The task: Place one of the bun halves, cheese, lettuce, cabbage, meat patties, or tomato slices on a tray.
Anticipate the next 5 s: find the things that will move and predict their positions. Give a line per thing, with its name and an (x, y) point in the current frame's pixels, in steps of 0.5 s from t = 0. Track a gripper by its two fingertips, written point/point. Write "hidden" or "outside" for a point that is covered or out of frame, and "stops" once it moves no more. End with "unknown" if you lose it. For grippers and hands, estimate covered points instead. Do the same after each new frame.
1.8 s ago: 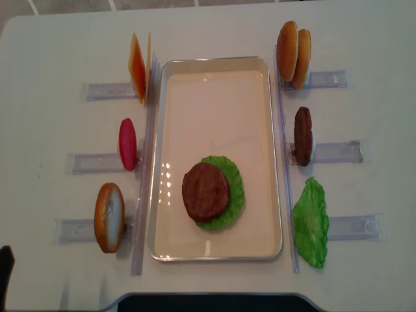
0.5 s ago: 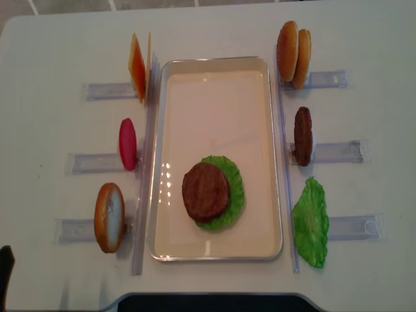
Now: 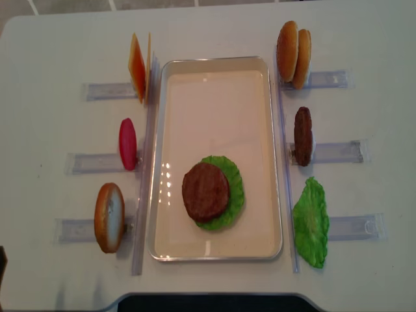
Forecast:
black two-finger gripper: (1, 247)/(0, 250) (22, 238)/(0, 242) (41, 179)/(10, 183) (59, 115)/(23, 119) (71, 76)/(38, 81) (79, 50)/(48, 57) (80, 46)/(50, 53) (97, 47)/(68, 53) (135, 49)/(106, 54) (157, 48)/(128, 52) (162, 51)/(134, 55)

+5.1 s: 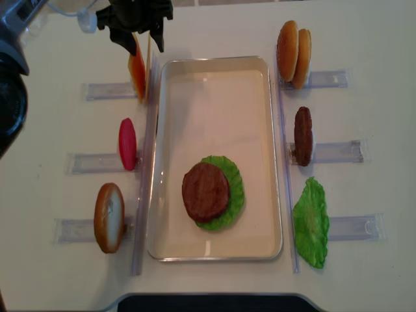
orange cheese slice: (148, 68) (147, 68) (145, 69) (150, 59) (178, 40) (184, 88) (191, 136) (197, 174) (201, 170) (203, 175) (203, 181)
black two-finger gripper: (162, 52)/(135, 55) (160, 62)/(137, 64) (150, 68)/(140, 68) (153, 55)/(147, 54) (176, 41)/(171, 40) (181, 89)/(177, 89) (186, 137)/(182, 138) (191, 174)/(188, 176) (196, 172)/(192, 174) (198, 176)/(194, 178) (199, 181)/(195, 183)

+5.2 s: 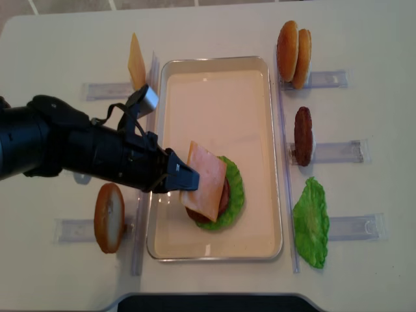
orange cheese slice: (203, 181) (205, 183) (203, 181) (201, 185) (198, 188) (196, 191) stops
black two-finger gripper: (199, 181)/(195, 183) (200, 183)/(196, 185) (199, 181)/(195, 183) (197, 186)/(186, 188) (195, 192)/(177, 194) (190, 191)/(166, 192) (171, 163)/(139, 159) (131, 122)/(98, 118) (83, 127)/(46, 127) (48, 160)/(8, 163) (40, 228)/(0, 231)

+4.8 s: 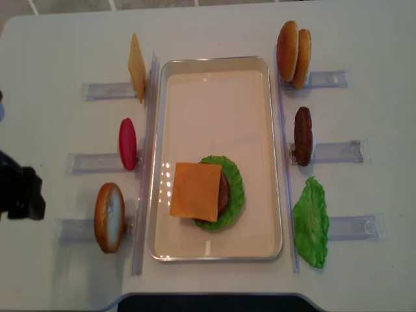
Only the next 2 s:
black two-finger gripper: (42, 216)/(0, 219) (37, 250)/(0, 253) (24, 249)/(0, 252) (12, 247)/(0, 251) (2, 246)/(0, 250)

